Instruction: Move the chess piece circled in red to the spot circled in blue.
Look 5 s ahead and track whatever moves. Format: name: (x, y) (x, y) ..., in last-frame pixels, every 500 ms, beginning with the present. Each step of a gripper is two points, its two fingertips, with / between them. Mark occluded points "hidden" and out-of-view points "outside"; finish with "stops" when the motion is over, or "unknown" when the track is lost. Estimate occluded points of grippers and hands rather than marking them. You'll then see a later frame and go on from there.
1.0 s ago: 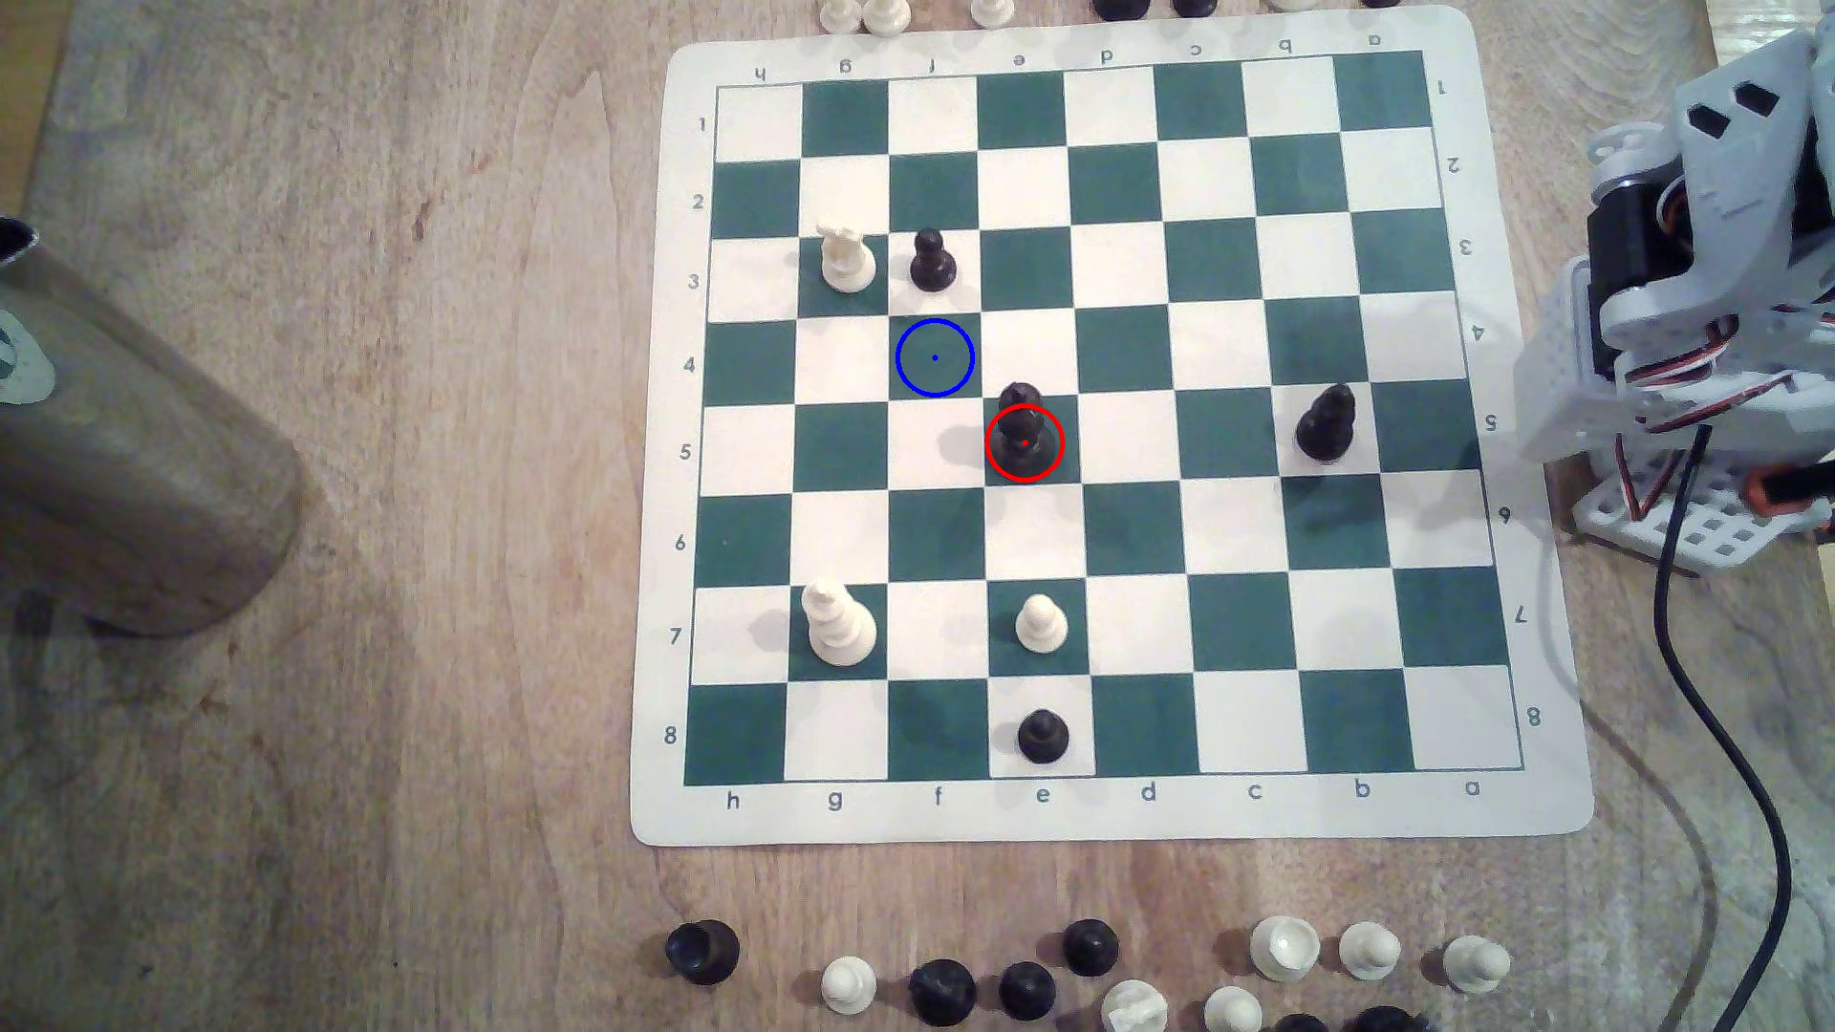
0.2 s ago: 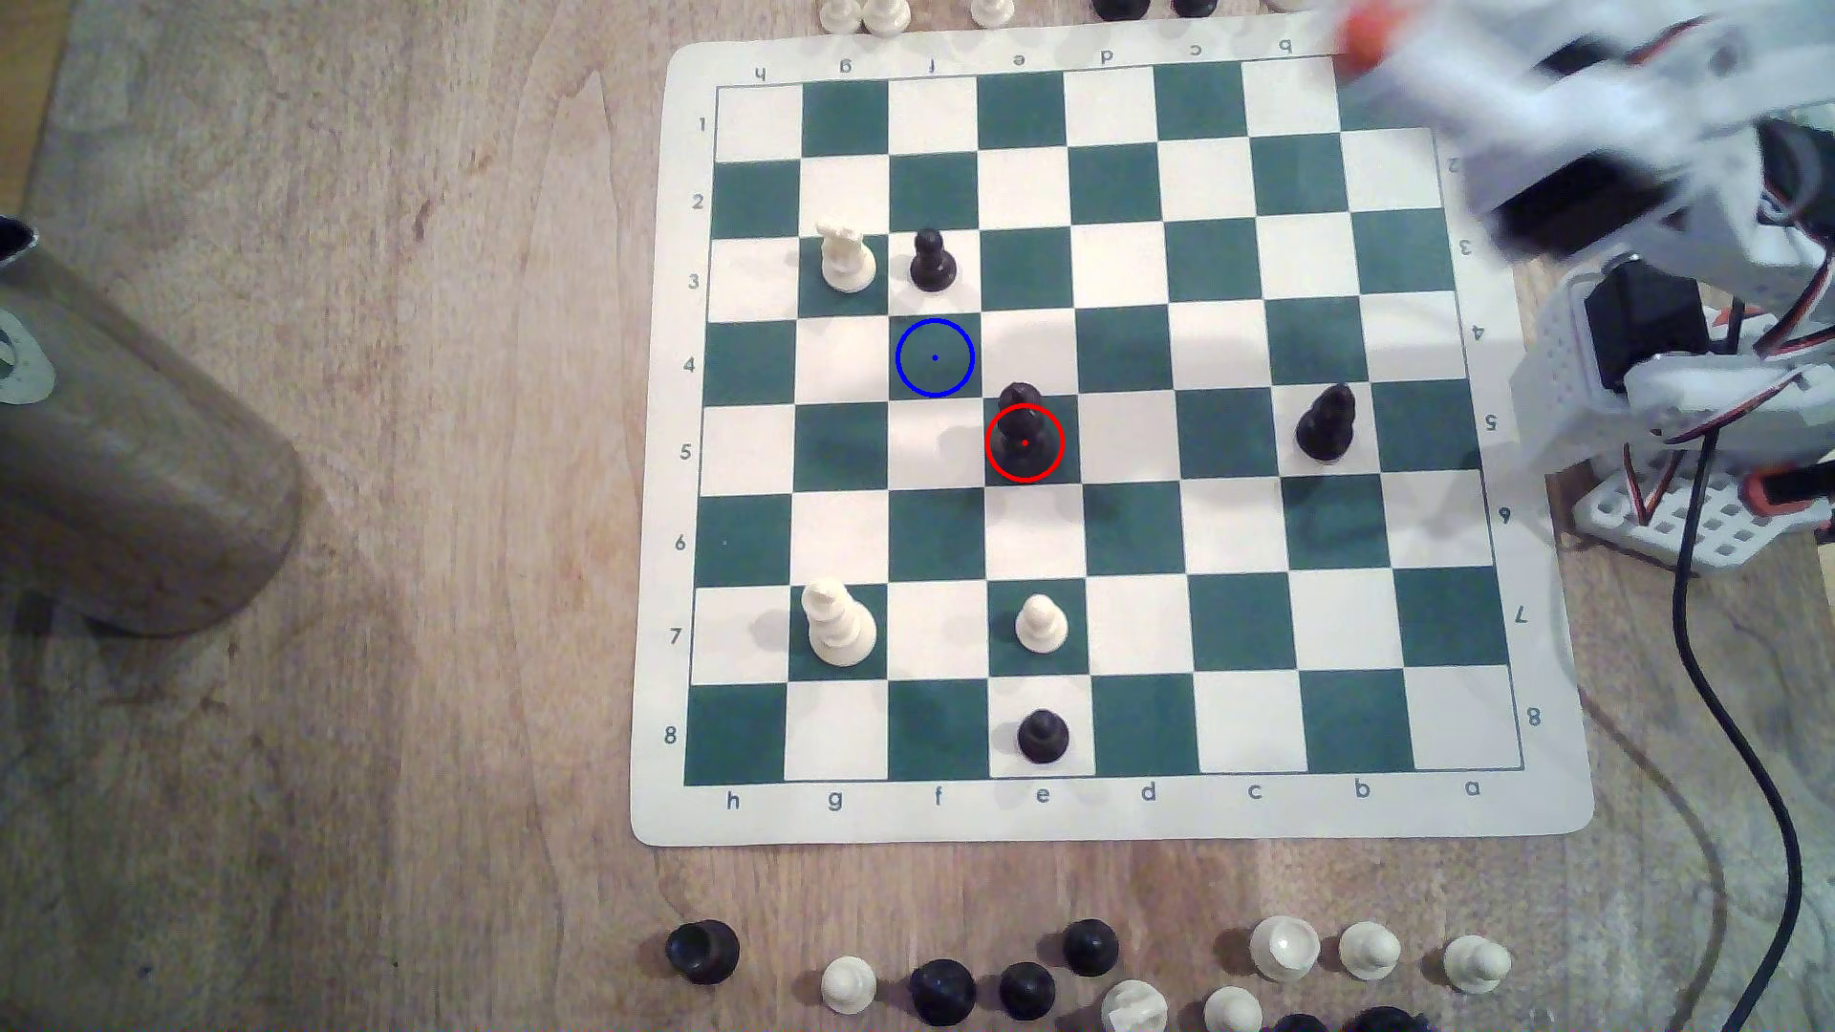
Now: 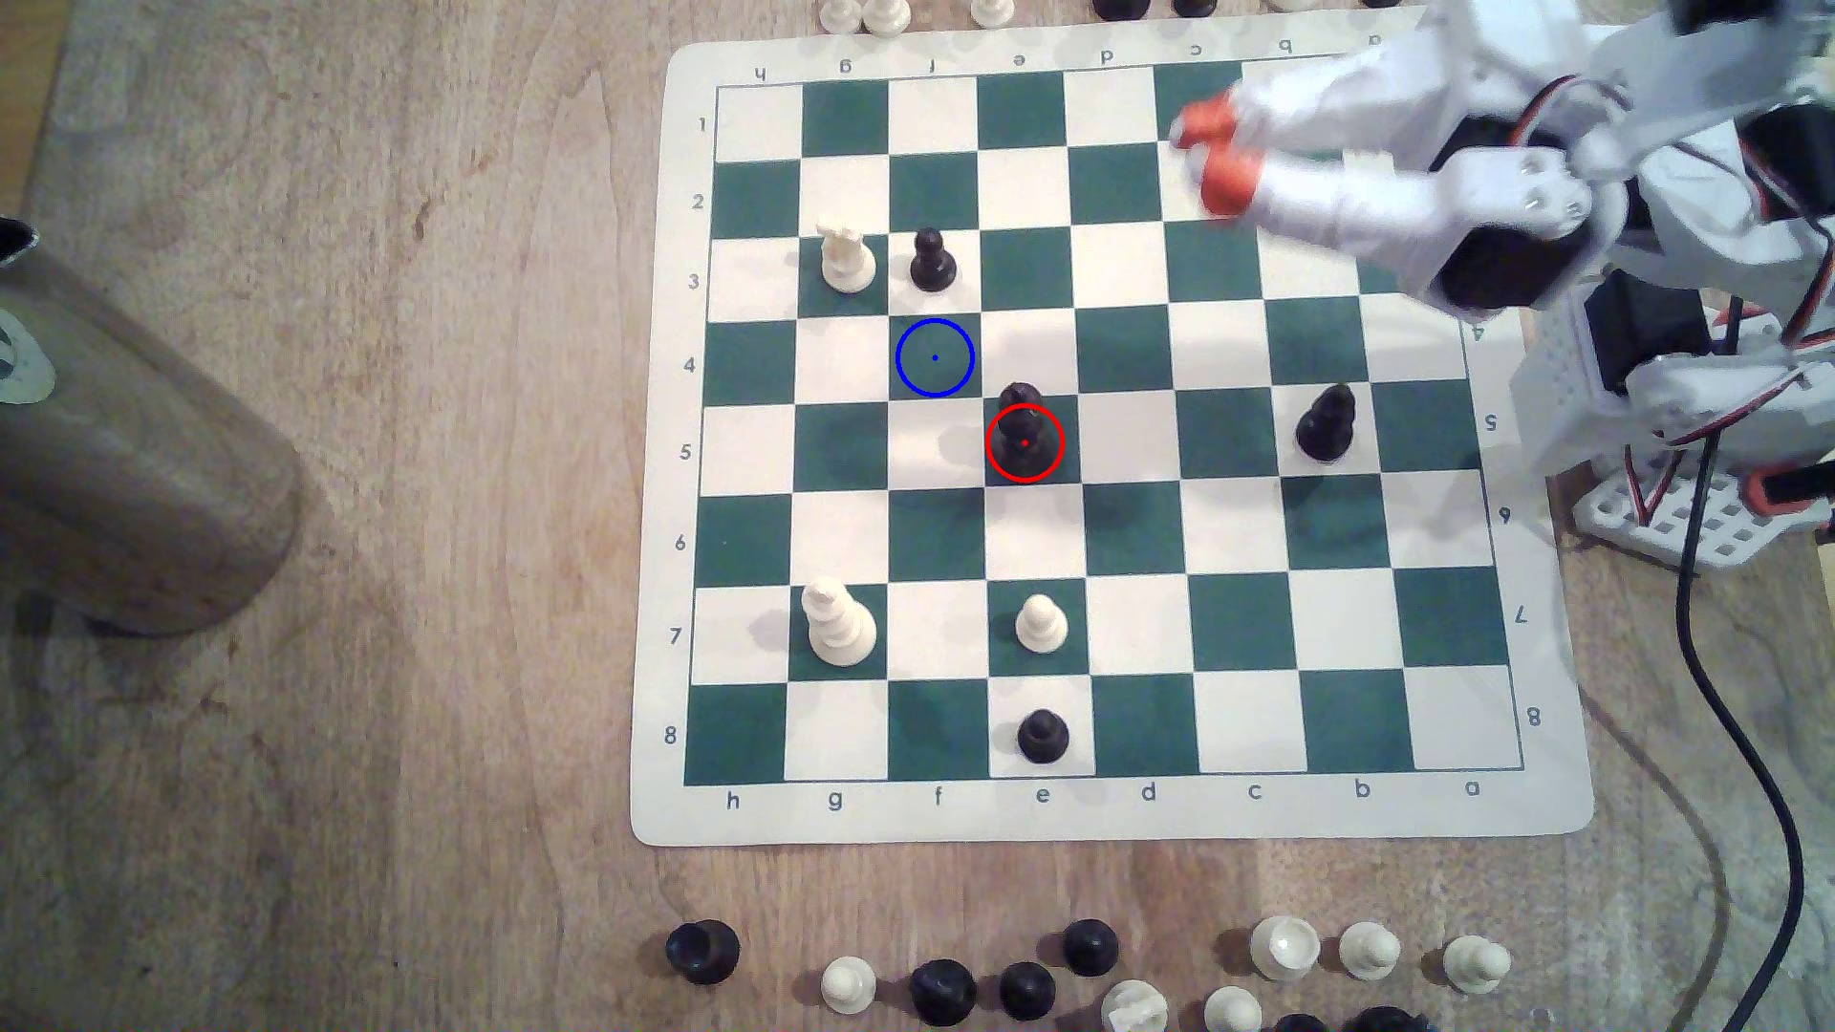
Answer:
tall black chess piece: (1021, 430) (1021, 430) (1021, 430) (1021, 430) (1021, 430) (1016, 424) (993, 394) (970, 365) (949, 348) (929, 341) (931, 344)
gripper: (1160, 171)/(1162, 187) (1157, 367)/(1161, 382) (1135, 404)/(1145, 489) (1025, 399)/(1021, 482) (1040, 392)/(1036, 464) (1002, 400)/(1000, 447) (1011, 399)/(1010, 423) (984, 348)/(983, 374) (924, 314)/(921, 338) (910, 295)/(906, 318) (914, 298)/(910, 321)

